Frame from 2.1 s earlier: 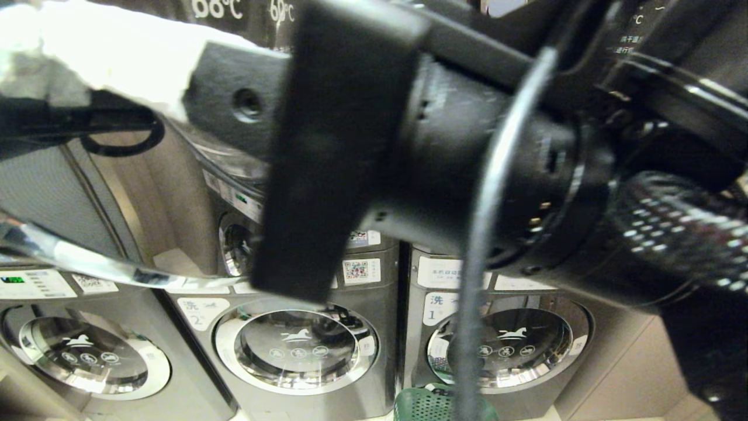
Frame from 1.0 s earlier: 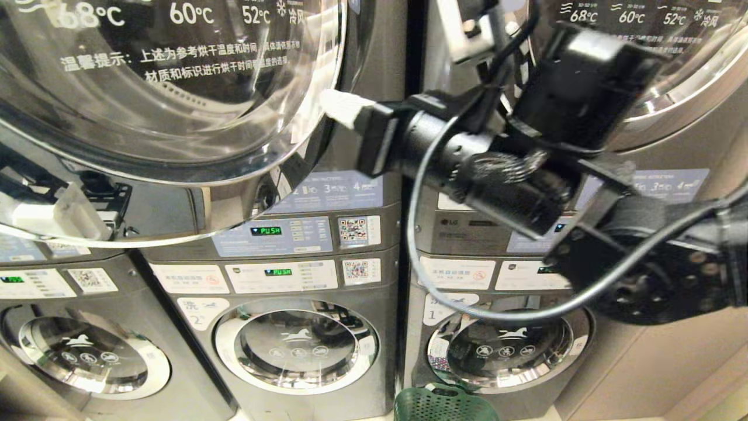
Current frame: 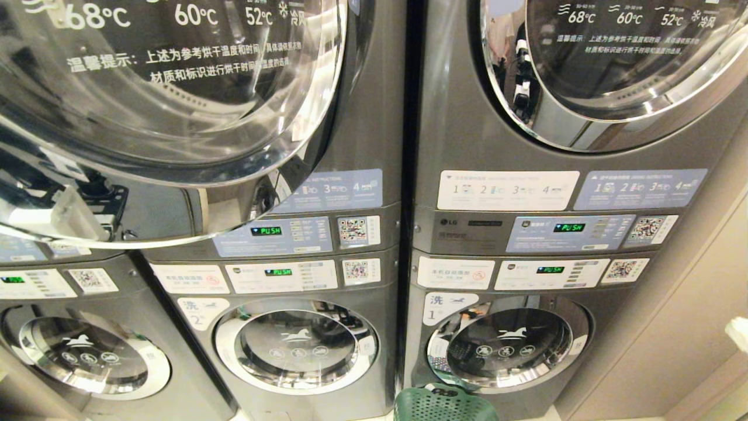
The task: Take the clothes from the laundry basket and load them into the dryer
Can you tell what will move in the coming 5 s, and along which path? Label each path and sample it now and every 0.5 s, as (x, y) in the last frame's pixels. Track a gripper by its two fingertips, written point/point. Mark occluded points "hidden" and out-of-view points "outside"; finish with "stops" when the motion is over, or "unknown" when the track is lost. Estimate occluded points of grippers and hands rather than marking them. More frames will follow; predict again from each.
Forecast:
round glass dryer door with chrome rim: (145, 76) (145, 76) (145, 76) (145, 76) (145, 76) (145, 76) (145, 76) (155, 76) (206, 76) (303, 76) (423, 76)

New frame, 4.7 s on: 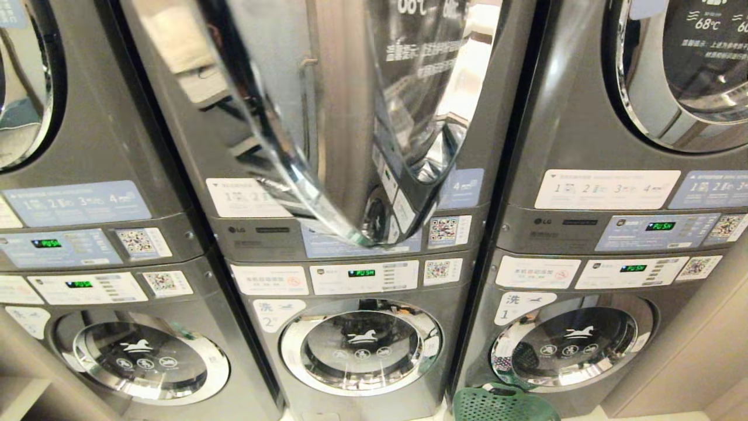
round glass dryer door with chrome rim: (356, 76) (481, 76) (605, 76) (707, 76) (717, 76) (727, 76) stops

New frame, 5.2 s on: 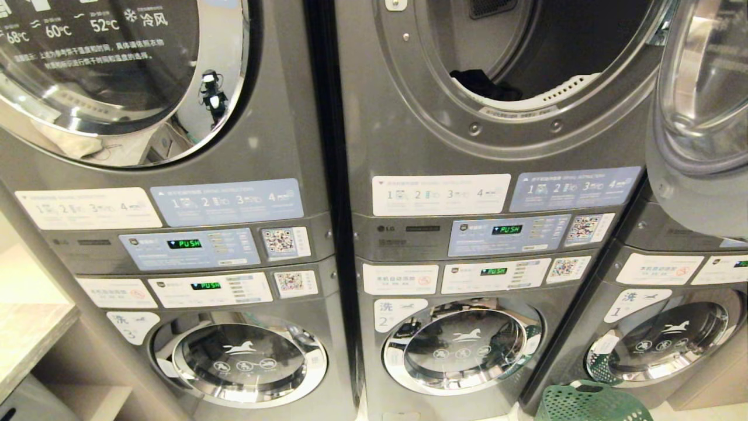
round glass dryer door with chrome rim: (727, 76) (727, 76) (725, 75) (722, 74) (720, 74) (672, 65) (599, 51) (562, 43) (553, 37) stops

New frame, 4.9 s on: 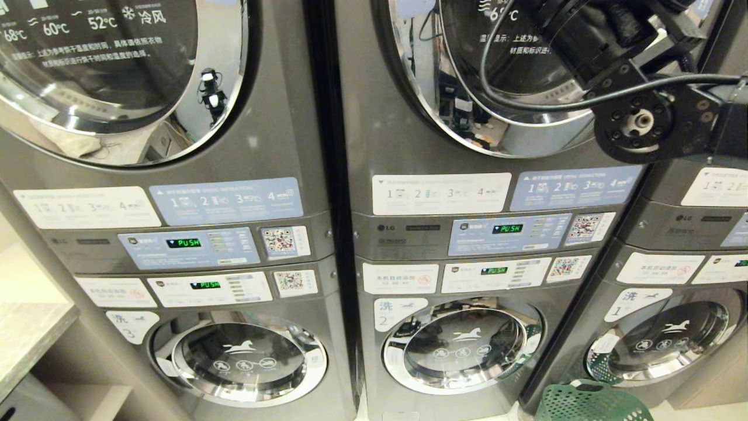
right gripper: outside outside outside (419, 10)/(427, 5) (416, 28)/(425, 22) (418, 37)/(427, 32) outside (623, 108)/(629, 97) outside outside outside

